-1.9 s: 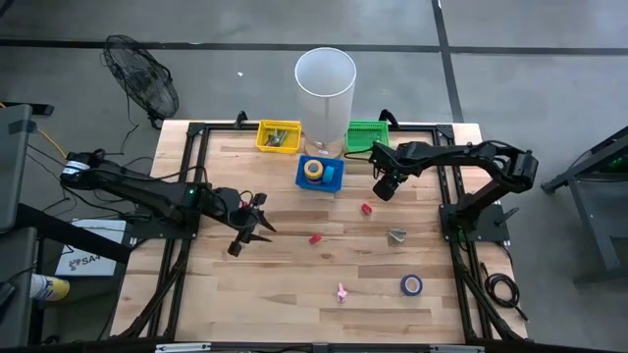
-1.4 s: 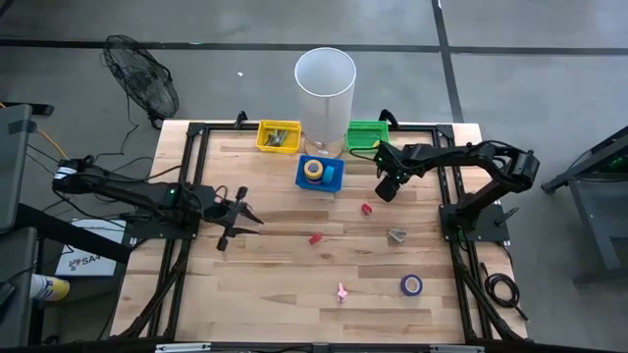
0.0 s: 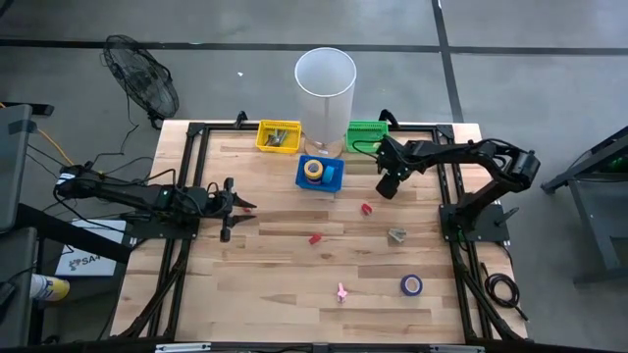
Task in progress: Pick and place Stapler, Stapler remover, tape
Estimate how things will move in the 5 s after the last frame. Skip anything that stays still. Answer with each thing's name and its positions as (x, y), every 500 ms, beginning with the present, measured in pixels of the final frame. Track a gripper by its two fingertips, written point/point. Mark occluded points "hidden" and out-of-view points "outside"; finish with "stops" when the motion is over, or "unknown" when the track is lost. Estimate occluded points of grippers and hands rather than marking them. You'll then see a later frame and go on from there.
robot's right gripper: (386, 183)/(391, 177) (386, 180)/(388, 177) (383, 178)/(385, 176) (367, 173)/(369, 171) (365, 148)/(367, 146) (371, 132)/(374, 131) (371, 133)/(374, 132) (371, 137)/(375, 136) (369, 139)/(375, 136) (368, 139)/(376, 136) (368, 145)/(377, 141)

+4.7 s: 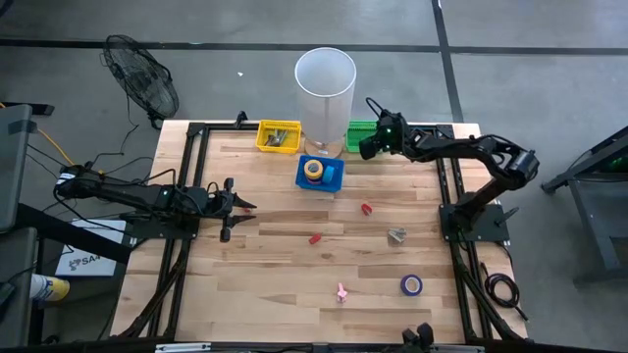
robot's right gripper: (365, 140)/(374, 136) (370, 154)/(378, 149) (369, 174)/(377, 167) (372, 196)/(379, 188) (370, 208)/(375, 199) (370, 217)/(375, 209) (369, 225)/(376, 219) (367, 221)/(375, 214) (360, 229)/(368, 222) (362, 227)/(369, 221) (365, 223)/(372, 218)

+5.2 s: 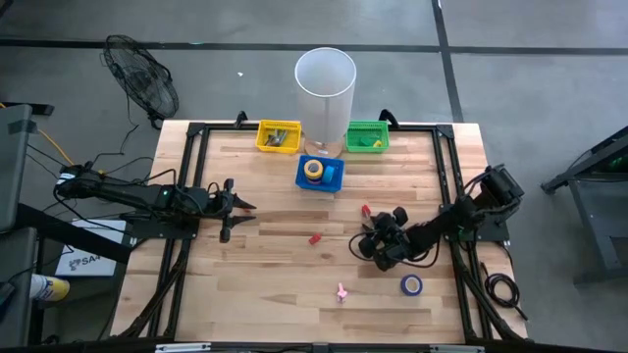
small red stapler: (366, 209) (366, 209) (366, 209) (367, 207) (364, 205) (370, 167) (374, 139) (375, 135) (375, 135) (369, 135) (363, 134)
robot's right gripper: (365, 223)/(372, 217) (363, 220)/(375, 211) (361, 212)/(373, 204) (364, 209)/(369, 206) (360, 210)/(364, 207) (365, 167)/(369, 164) (369, 135)/(373, 133) (371, 136)/(374, 135) (371, 138)/(376, 136) (371, 137)/(378, 135) (372, 146)/(378, 144)

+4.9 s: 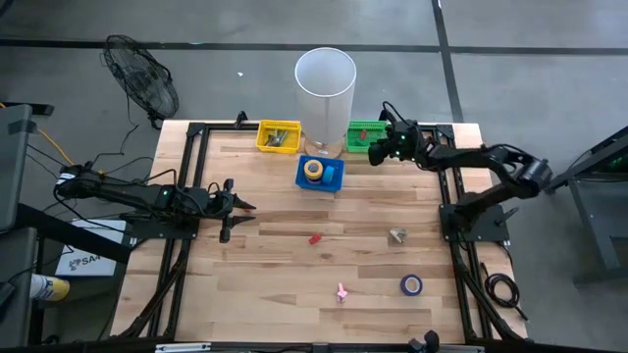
robot's right gripper: (370, 144)/(375, 141) (372, 159)/(377, 155) (361, 189)/(363, 183) (359, 212)/(359, 204) (344, 231)/(343, 218) (333, 238)/(331, 223) (319, 241)/(315, 226) (319, 245)/(315, 230) stops

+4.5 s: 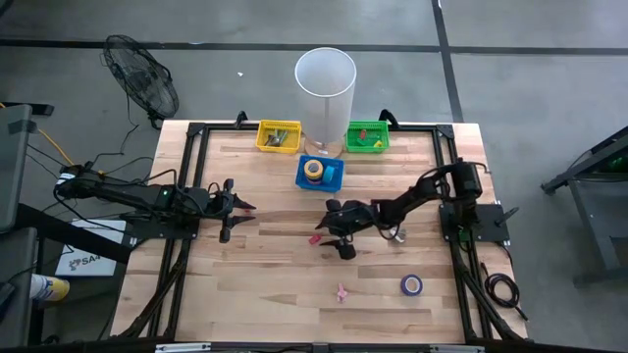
small red stapler: (315, 238) (315, 238) (314, 237) (315, 235) (325, 225) (341, 202) (359, 159) (372, 134) (376, 130) (375, 133) (373, 137)
robot's right gripper: (319, 245)/(315, 230) (317, 247)/(313, 233) (317, 244)/(315, 237) (316, 241)/(316, 237) (322, 232)/(323, 228) (339, 206)/(341, 202) (358, 159)/(362, 156) (374, 135)/(378, 133) (371, 130)/(375, 128) (370, 136)/(374, 135) (368, 138)/(375, 135)

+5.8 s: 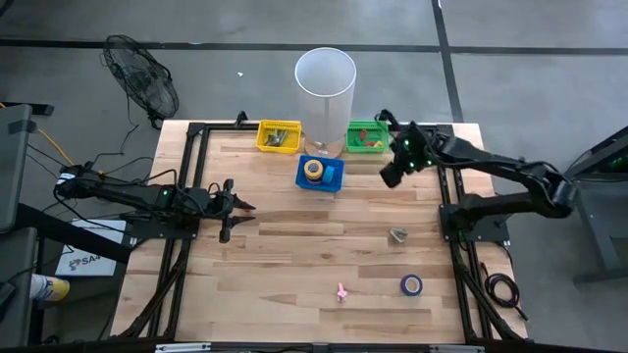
robot's right gripper: (381, 172)/(387, 167) (381, 206)/(386, 199) (385, 226)/(389, 218) (385, 234)/(389, 226) (386, 231)/(390, 222) (390, 240)/(396, 225) (397, 240)/(405, 224) (399, 244)/(407, 229) (401, 244)/(408, 232) (402, 243)/(407, 234) (402, 235)/(404, 230)

